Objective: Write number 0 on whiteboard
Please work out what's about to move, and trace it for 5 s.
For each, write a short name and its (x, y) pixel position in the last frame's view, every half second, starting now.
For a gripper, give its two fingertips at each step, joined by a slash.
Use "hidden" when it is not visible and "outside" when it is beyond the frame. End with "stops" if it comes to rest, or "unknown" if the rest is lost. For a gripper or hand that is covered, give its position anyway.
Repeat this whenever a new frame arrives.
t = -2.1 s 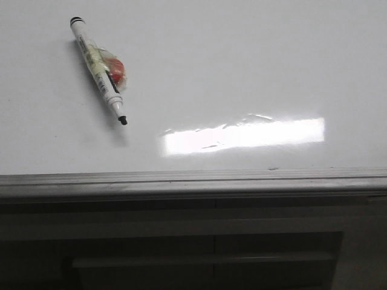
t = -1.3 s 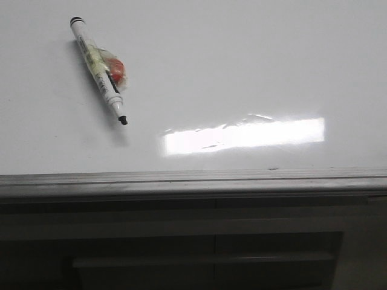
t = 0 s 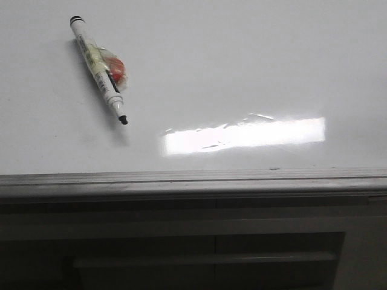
white marker with taped red magnet: (100, 69) (100, 69) (100, 69) (100, 69) (99, 72) (44, 30) (19, 35) (1, 51) (3, 49) (16, 15) (212, 0)
left black gripper: outside (58, 25)/(27, 51) (106, 74)/(73, 96) (126, 77)/(96, 100) (111, 100)/(92, 108) (34, 83)/(23, 81) outside outside outside outside outside

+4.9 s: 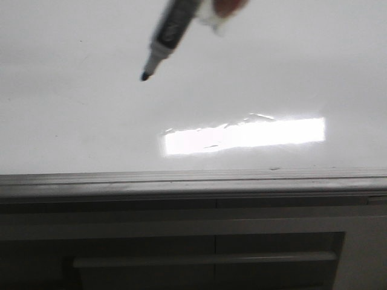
white marker with taped red magnet: (190, 0) (299, 0) (236, 0) (236, 8) (238, 12) (250, 41) (276, 63) (330, 28) hidden hidden hidden
right black gripper: outside outside (237, 0)/(248, 0) (232, 10)/(244, 9) (232, 15)/(245, 13) (243, 44)/(253, 41) (269, 65)/(277, 62) (326, 27)/(334, 24) outside outside outside

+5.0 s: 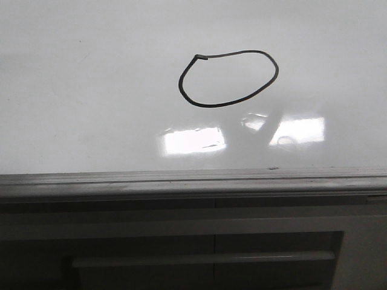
white marker with taped red magnet: hidden hidden hidden hidden hidden (100, 28) (106, 64) (112, 100) stops
left black gripper: outside outside outside outside outside (115, 71)/(95, 80) (129, 73)/(97, 88) (143, 76)/(100, 95) (149, 67)/(94, 92) outside outside

